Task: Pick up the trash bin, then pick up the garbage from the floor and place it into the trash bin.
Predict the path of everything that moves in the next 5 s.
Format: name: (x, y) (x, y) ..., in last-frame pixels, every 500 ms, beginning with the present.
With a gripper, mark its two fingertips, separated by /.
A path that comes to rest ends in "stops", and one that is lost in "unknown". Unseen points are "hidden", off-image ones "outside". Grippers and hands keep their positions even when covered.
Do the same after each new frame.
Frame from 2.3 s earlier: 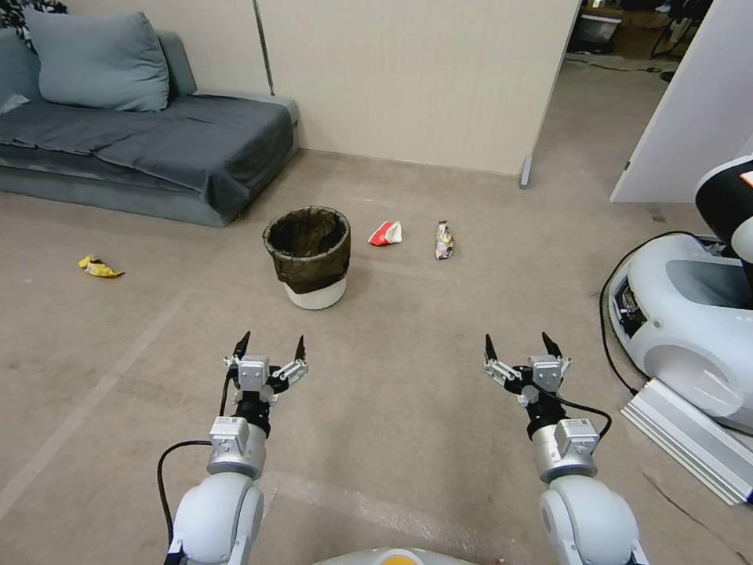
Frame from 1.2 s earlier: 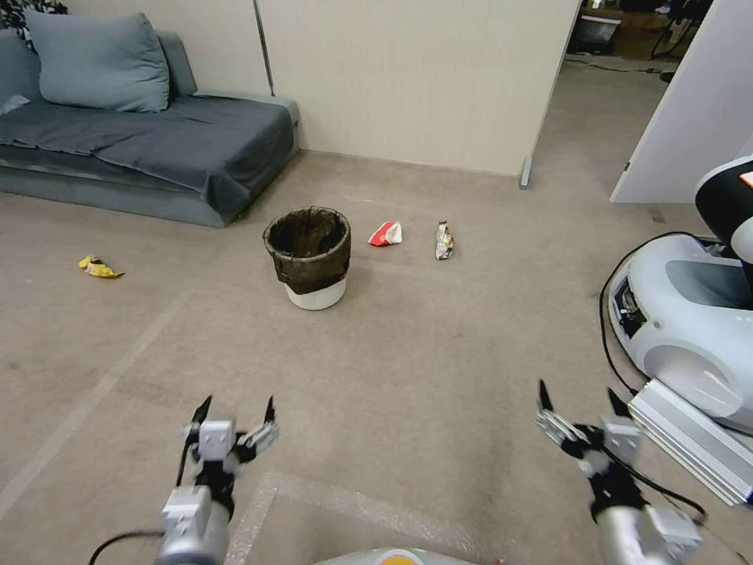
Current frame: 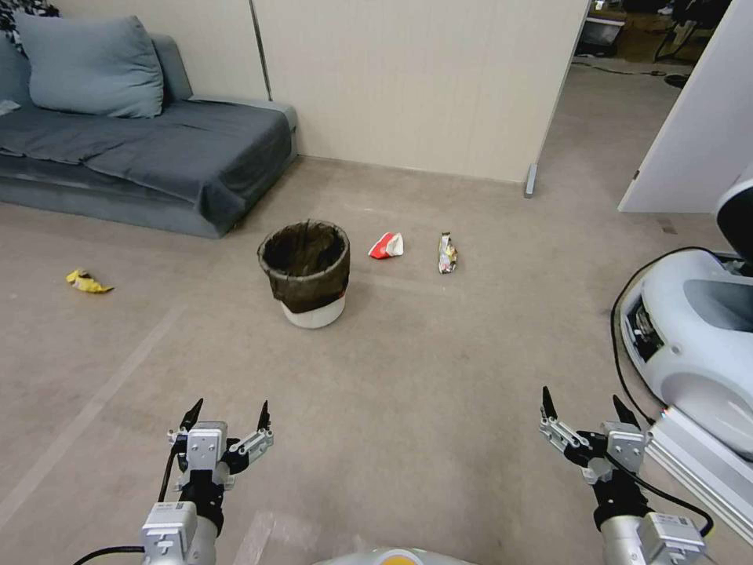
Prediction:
white trash bin with black liner: (306, 273) (297, 308) (287, 345) (276, 391) (273, 398) (275, 398) (277, 398) (283, 399) (288, 403) stops
foil snack wrapper: (447, 253) (453, 280) (459, 307) (467, 339) stops
crushed red and white paper cup: (387, 246) (388, 271) (388, 297) (390, 326) stops
robot's left gripper: (201, 403)/(266, 403) (202, 403)/(267, 403) (203, 404)/(268, 404) (200, 405)/(265, 404) (184, 362)/(244, 358) (160, 364)/(216, 358) (168, 369)/(221, 364) (178, 369)/(230, 367) (181, 352)/(236, 354) (193, 359)/(247, 363) (206, 383)/(257, 386)
robot's right gripper: (614, 398)/(546, 390) (614, 399)/(546, 391) (613, 399)/(545, 391) (612, 400)/(544, 391) (621, 403)/(552, 393) (618, 401)/(551, 390) (620, 407)/(554, 393) (617, 406)/(551, 392) (611, 407)/(546, 395) (602, 408)/(538, 396) (600, 410)/(537, 399)

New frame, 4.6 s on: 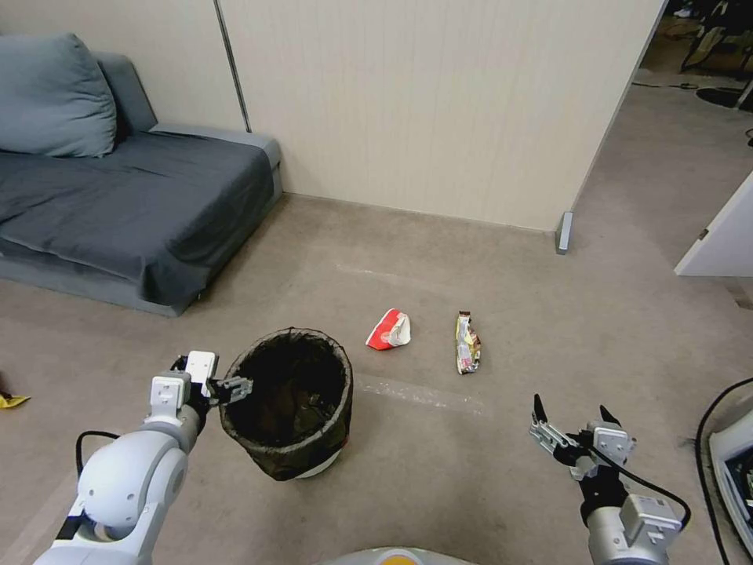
white trash bin with black liner: (288, 403) (288, 403) (285, 404) (289, 405) (290, 395) (293, 365) (298, 384) (298, 394) stops
foil snack wrapper: (467, 344) (467, 344) (467, 344) (467, 344) (467, 344) (467, 344) (467, 344) (469, 353) (472, 369) (477, 390) (481, 414)
crushed red and white paper cup: (389, 330) (389, 330) (389, 330) (389, 330) (389, 330) (389, 330) (389, 330) (389, 338) (390, 353) (391, 372) (390, 395)
robot's left gripper: (196, 364)/(249, 368) (207, 386)/(258, 388) (223, 390)/(250, 391) (235, 389)/(239, 390) (236, 384)/(238, 384) (230, 334)/(231, 334) (234, 354)/(235, 354) (229, 368)/(230, 368) stops
robot's right gripper: (601, 408)/(537, 397) (600, 410)/(537, 399) (603, 413)/(539, 401) (604, 412)/(540, 400) (606, 412)/(542, 399) (617, 396)/(551, 383) (632, 390)/(562, 376) (630, 388)/(560, 375) (628, 390)/(559, 377) stops

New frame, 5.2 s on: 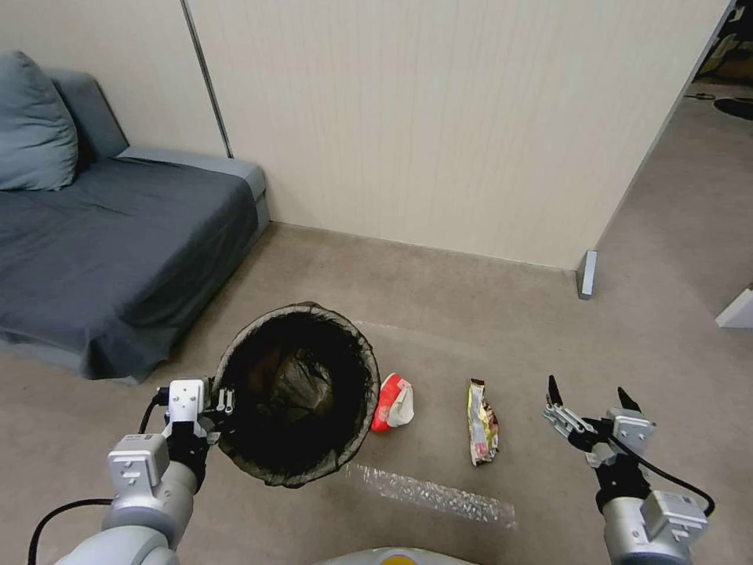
foil snack wrapper: (482, 424) (484, 425) (484, 425) (484, 425) (486, 426) (487, 428) (489, 400) (491, 329) (447, 285) (346, 317) (294, 383)
robot's right gripper: (615, 389)/(549, 378) (560, 374)/(510, 366) (517, 397)/(476, 387) (511, 417)/(471, 407) (501, 422)/(466, 414) (495, 425)/(482, 422) (496, 418)/(496, 418) (519, 323)/(519, 323) (452, 266)/(452, 266) (325, 310)/(324, 310) (281, 377)/(281, 377)

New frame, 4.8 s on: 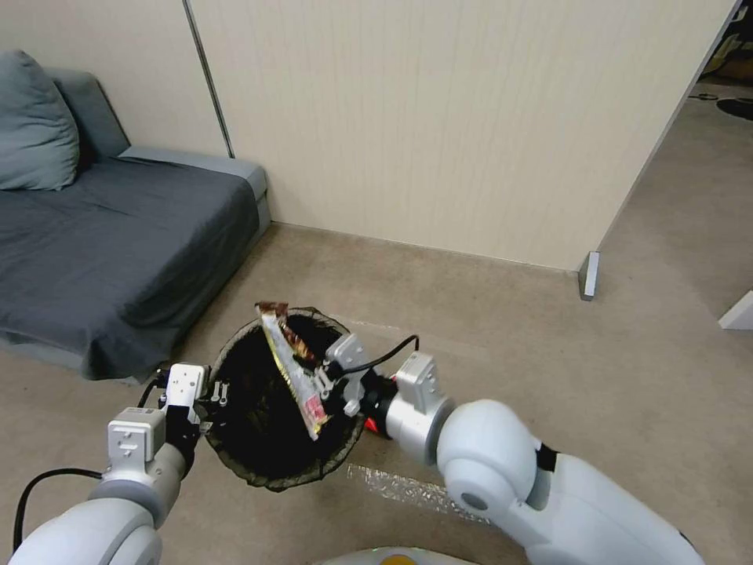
white trash bin with black liner: (288, 399) (288, 399) (288, 401) (284, 410) (284, 405) (281, 404) (279, 404) (271, 419) (261, 427) stops
foil snack wrapper: (295, 368) (293, 405) (294, 404) (292, 411) (294, 406) (291, 406) (289, 405) (282, 421) (271, 431) stops
robot's left gripper: (224, 363)/(226, 363) (224, 365)/(225, 365) (224, 367)/(226, 367) (220, 376)/(221, 376) (219, 374)/(220, 374) (216, 368)/(218, 368) (213, 374)/(215, 374) (206, 389)/(207, 389) (193, 399)/(194, 399) stops
robot's right gripper: (297, 356)/(297, 356) (269, 376)/(250, 393) (283, 351)/(233, 393) (356, 270)/(300, 311) (530, 270)/(467, 287) (576, 322)/(508, 327) (538, 335)/(480, 337) (466, 363)/(424, 359) (436, 380)/(399, 370) (423, 393)/(387, 383) (418, 407)/(387, 397)

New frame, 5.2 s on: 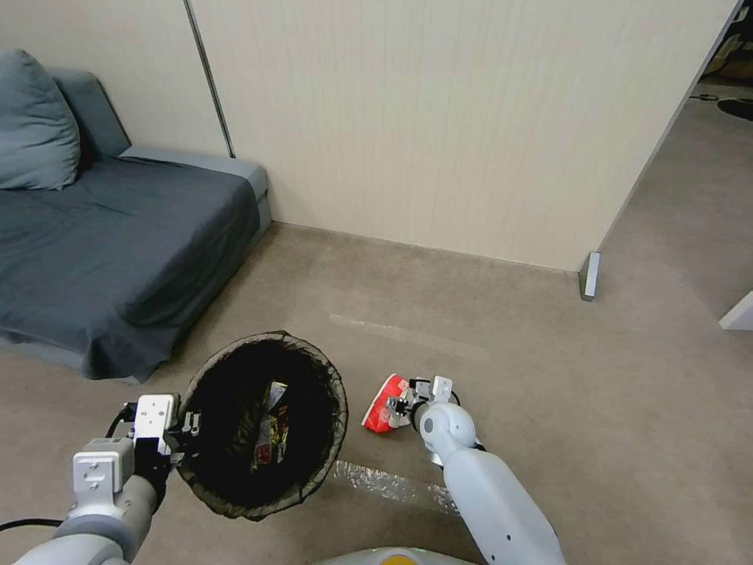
white trash bin with black liner: (262, 426) (265, 425) (268, 424) (271, 427) (274, 431) (275, 433) (275, 432) (276, 432) (277, 431) (277, 422) (278, 411)
foil snack wrapper: (272, 427) (275, 427) (279, 426) (281, 428) (284, 432) (285, 433) (285, 432) (286, 432) (286, 431) (286, 422) (286, 411)
crushed red and white paper cup: (389, 405) (404, 373) (418, 340) (394, 327) (344, 326) (298, 358) (256, 411) (282, 444) (293, 448) (294, 437) (295, 425)
robot's left gripper: (195, 394)/(197, 394) (199, 395)/(200, 395) (200, 395)/(202, 395) (207, 396)/(208, 396) (210, 401)/(211, 401) (210, 401)/(211, 401) (211, 400)/(212, 400) (213, 399)/(215, 399) (213, 399)/(214, 399) (212, 390)/(213, 390) (213, 381)/(214, 381)
robot's right gripper: (413, 408)/(390, 401) (403, 406)/(400, 405) (416, 371)/(416, 371) (439, 256)/(439, 256) (368, 259)/(368, 259) (307, 353)/(306, 353) (261, 385)/(261, 386) (278, 379)/(253, 403) (305, 347)/(251, 392) (425, 282)/(370, 313) (565, 326)/(498, 333)

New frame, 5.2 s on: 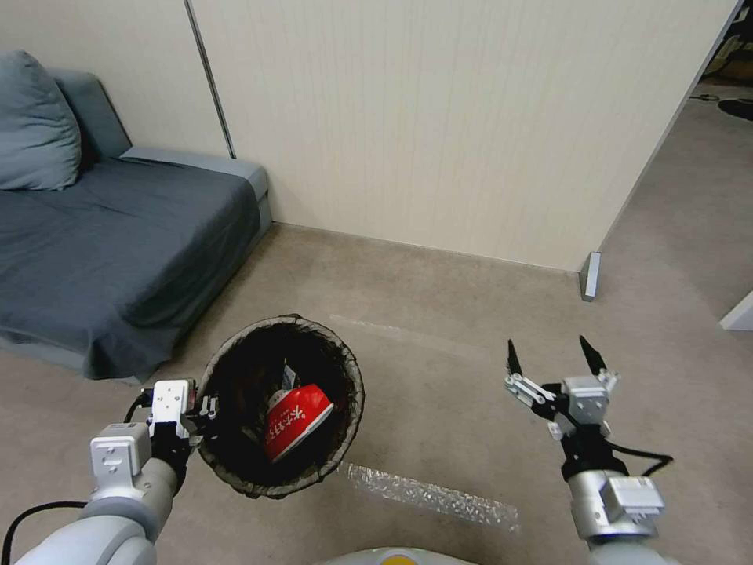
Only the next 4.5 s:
robot's right gripper: (588, 343)/(517, 345) (599, 347)/(526, 345) (591, 352)/(519, 350) (590, 355)/(519, 352) (594, 357)/(522, 353) (594, 359)/(523, 355) (593, 360)/(521, 356) (588, 361)/(518, 357) (584, 362)/(515, 358) (590, 363)/(521, 356)

